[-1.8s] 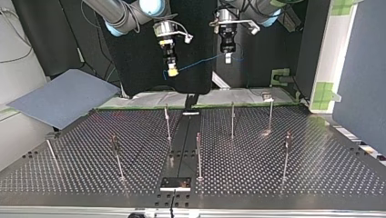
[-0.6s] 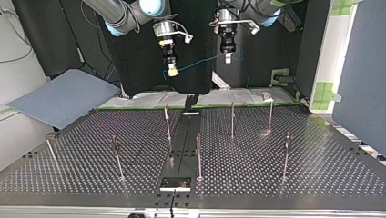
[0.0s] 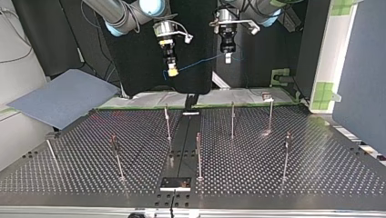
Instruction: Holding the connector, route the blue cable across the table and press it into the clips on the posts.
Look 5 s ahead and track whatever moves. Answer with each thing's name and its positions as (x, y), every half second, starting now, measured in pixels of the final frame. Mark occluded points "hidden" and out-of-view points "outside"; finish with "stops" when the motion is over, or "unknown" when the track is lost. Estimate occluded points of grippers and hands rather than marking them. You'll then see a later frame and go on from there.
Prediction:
blue cable with connector: (211, 58) (211, 58) (211, 58) (211, 56) (211, 54) (211, 54) (211, 53) (212, 54) (217, 58) (226, 64) (236, 70)
robot's left gripper: (228, 62) (228, 62) (228, 62) (229, 61) (229, 61) (229, 61) (229, 61) (227, 65) (235, 75) (252, 76) (272, 76)
robot's right gripper: (174, 72) (174, 72) (174, 72) (173, 70) (174, 65) (174, 65) (174, 65) (180, 73) (185, 84) (188, 98) (196, 101)

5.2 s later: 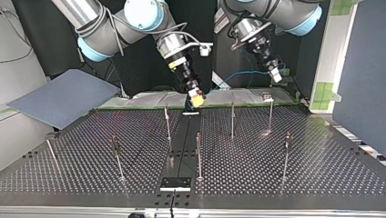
blue cable with connector: (239, 73) (252, 82) (256, 96) (261, 110) (267, 119) (266, 128) (264, 138) (263, 142) (266, 136) (266, 133) (265, 132)
robot's left gripper: (278, 80) (291, 90) (301, 108) (315, 127) (325, 139) (319, 150) (312, 156) (307, 157) (315, 142) (306, 126) (303, 124)
robot's right gripper: (199, 99) (204, 104) (210, 110) (212, 125) (216, 130) (211, 138) (210, 147) (208, 151) (214, 143) (216, 137) (214, 136)

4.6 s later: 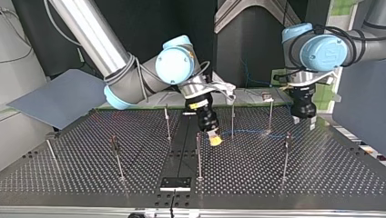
blue cable with connector: (265, 132) (265, 132) (264, 132) (264, 132) (264, 132) (264, 133) (264, 137) (264, 136) (263, 129) (262, 117) (260, 106)
robot's left gripper: (306, 126) (301, 124) (282, 124) (279, 131) (276, 135) (272, 148) (267, 152) (267, 149) (271, 138) (267, 124) (260, 111)
robot's right gripper: (216, 136) (214, 135) (214, 135) (214, 135) (214, 135) (214, 135) (214, 135) (214, 135) (212, 130) (212, 125) (208, 112)

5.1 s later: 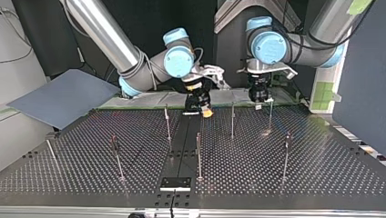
blue cable with connector: (260, 104) (257, 98) (256, 97) (256, 102) (255, 109) (255, 116) stops
robot's left gripper: (258, 108) (250, 101) (248, 103) (248, 108) (250, 114) (251, 122) (253, 126) (250, 121) (247, 110) (238, 98) (226, 104)
robot's right gripper: (207, 109) (203, 102) (200, 101) (202, 106) (199, 107) (193, 111) (189, 114) (189, 114) (189, 115) (188, 116) (187, 119)

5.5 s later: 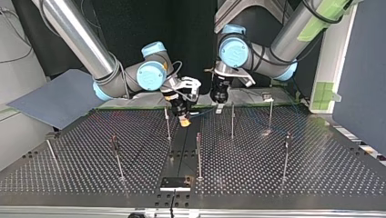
blue cable with connector: (252, 115) (252, 115) (252, 114) (252, 114) (252, 114) (252, 114) (252, 114) (250, 114) (246, 113) (243, 112) (241, 113)
robot's left gripper: (216, 109) (213, 113) (215, 113) (215, 113) (215, 113) (215, 112) (214, 112) (213, 115) (215, 124) (218, 133) (216, 140)
robot's right gripper: (186, 119) (186, 118) (185, 113) (185, 113) (185, 113) (184, 114) (183, 114) (181, 120) (172, 126) (160, 131) (157, 133)

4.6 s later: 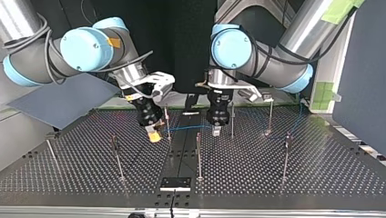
blue cable with connector: (242, 111) (240, 113) (238, 115) (236, 117) (236, 117) (235, 116) (235, 113) (233, 111) (232, 110) stops
robot's left gripper: (215, 135) (217, 141) (217, 149) (223, 156) (226, 158) (225, 150) (214, 132) (194, 130) (175, 125) (176, 135) (172, 145)
robot's right gripper: (159, 132) (157, 134) (152, 139) (145, 142) (144, 143) (143, 143) (142, 144) (135, 146) (129, 145) (124, 145) (125, 145)

